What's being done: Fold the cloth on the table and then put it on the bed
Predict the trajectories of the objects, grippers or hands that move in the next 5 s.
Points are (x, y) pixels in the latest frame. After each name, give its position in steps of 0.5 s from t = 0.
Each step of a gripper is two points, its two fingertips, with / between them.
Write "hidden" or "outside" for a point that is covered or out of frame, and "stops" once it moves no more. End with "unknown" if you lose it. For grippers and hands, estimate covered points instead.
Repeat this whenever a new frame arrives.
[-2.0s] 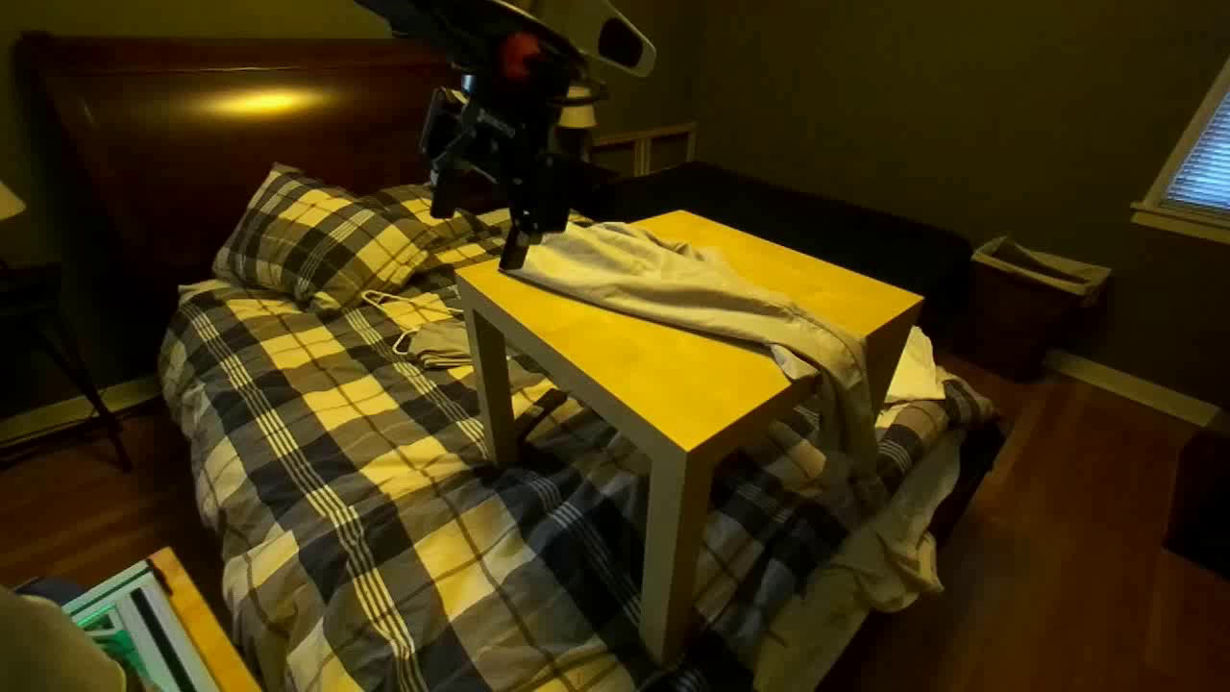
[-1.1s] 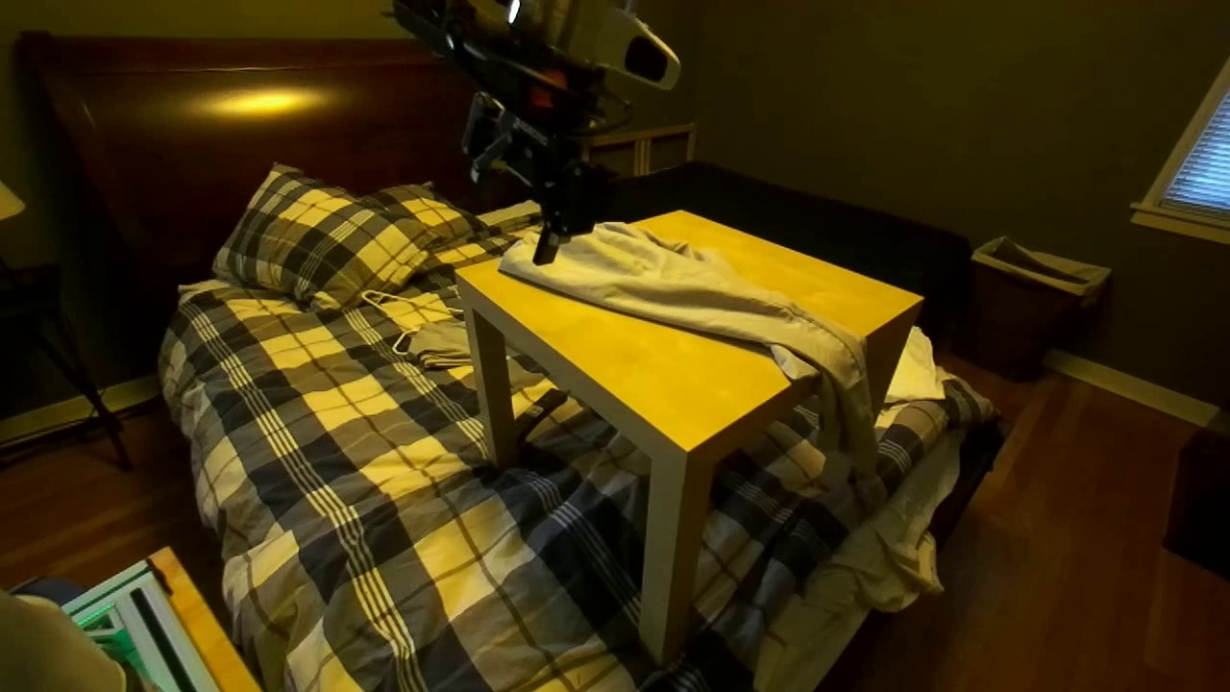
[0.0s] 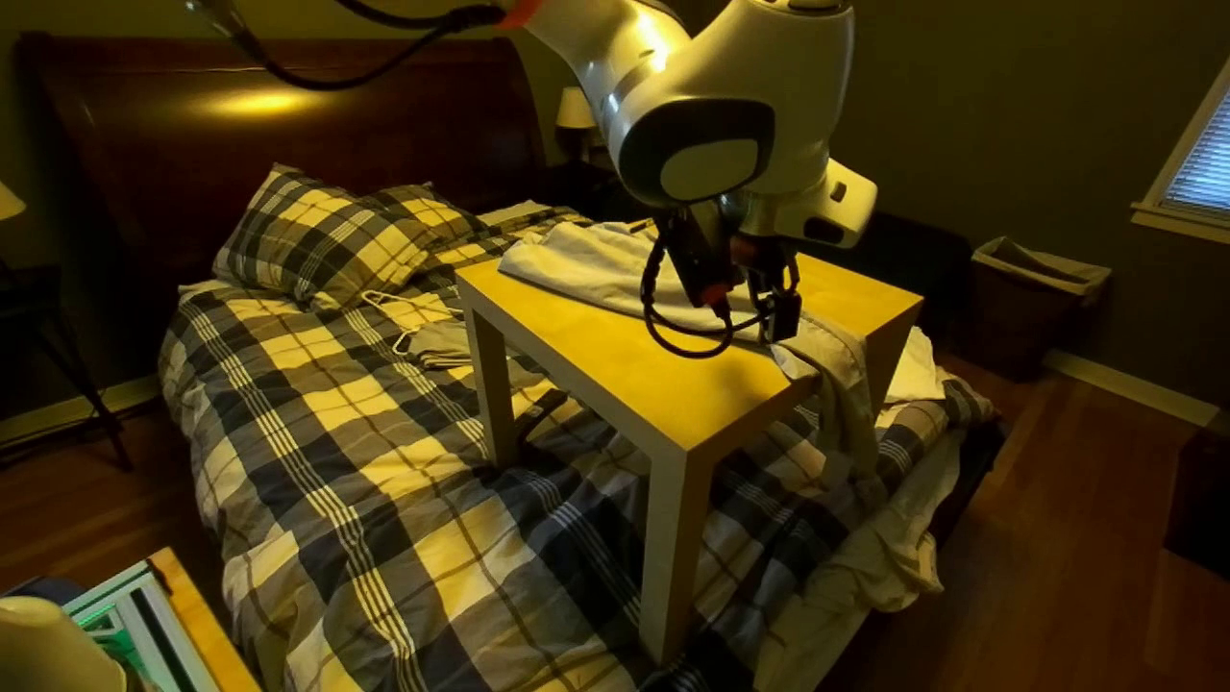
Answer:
light grey cloth: (703, 302) (703, 302) (703, 302) (705, 304) (709, 296) (724, 253) (776, 237) (789, 235) (722, 271) (673, 302) (676, 309)
gripper: (767, 342)/(737, 289) (801, 385)/(779, 330) (807, 390)/(792, 343) (826, 359)/(821, 343) (818, 298)/(817, 297) (796, 172)/(796, 171) (861, 31)/(860, 31) (802, 80)/(801, 79) (623, 144)/(622, 143) (603, 235)/(603, 234) (657, 258)/(656, 258)

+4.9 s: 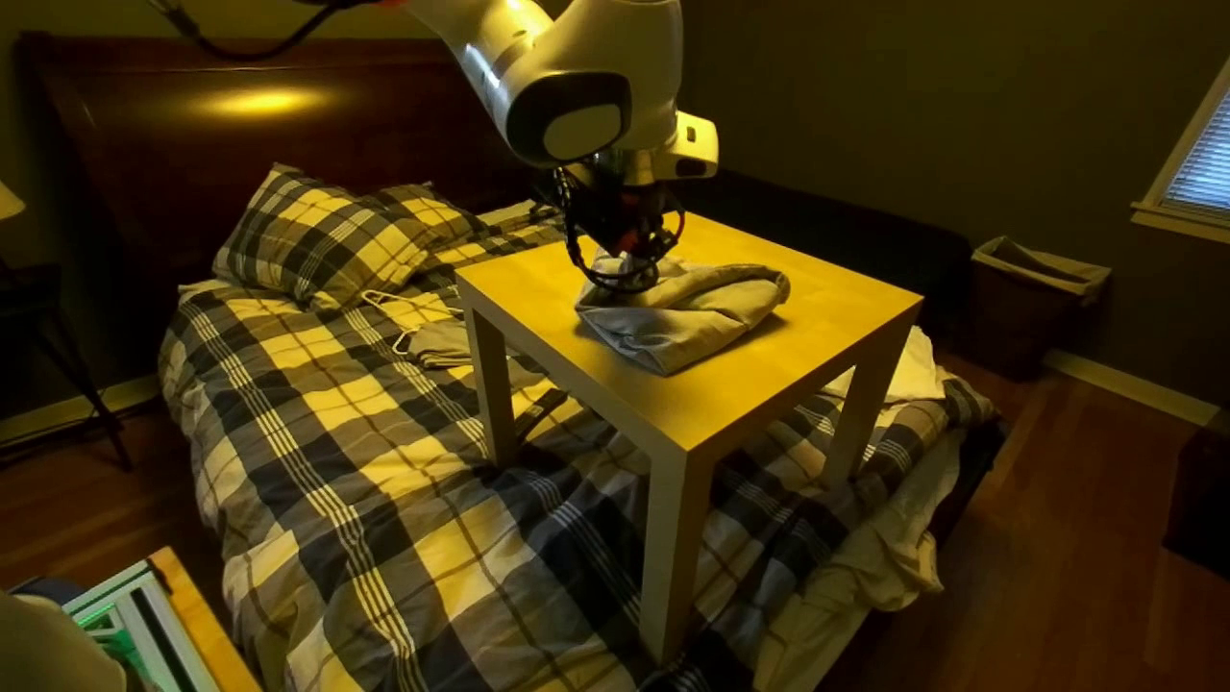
light grey cloth: (675, 309) (678, 309) (678, 311) (678, 311) (678, 309) (678, 309) (673, 306) (660, 296) (651, 288) (641, 280) (634, 269)
gripper: (636, 264)/(635, 264) (702, 252)/(702, 251) (714, 300)/(713, 299) (712, 286)/(693, 267) (747, 272)/(704, 233) (733, 339)/(694, 288) (727, 349)/(701, 291) (702, 327)/(682, 269) (693, 317)/(667, 267) (680, 314)/(657, 286) (667, 302)/(661, 297)

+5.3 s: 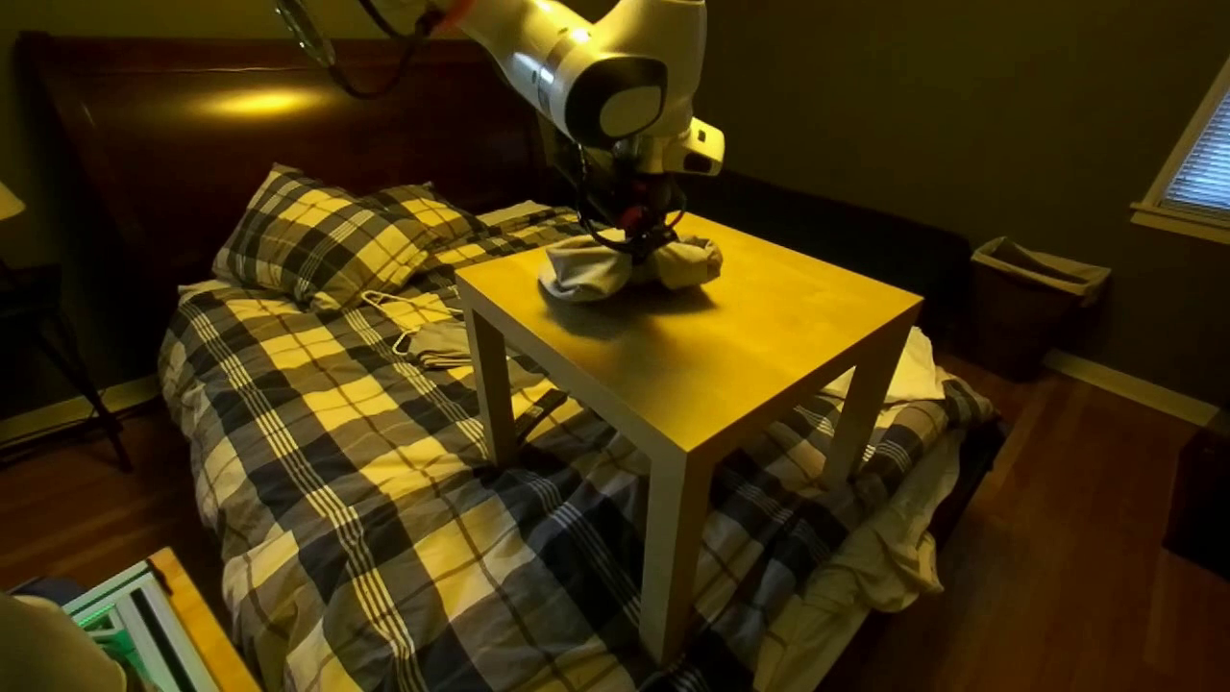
light grey cloth: (628, 261) (551, 208) (507, 192) (487, 197) (427, 207) (416, 241) (408, 285) (413, 319) (422, 355) (429, 379) (429, 379)
gripper: (639, 264)/(636, 261) (541, 154)/(537, 151) (509, 146)/(506, 143) (484, 147)/(480, 143) (420, 167)/(416, 165) (411, 209)/(407, 208) (401, 249)/(397, 248) (410, 274)/(407, 273) (420, 274)/(405, 275) (455, 208)/(418, 213) (511, 117)/(461, 116)

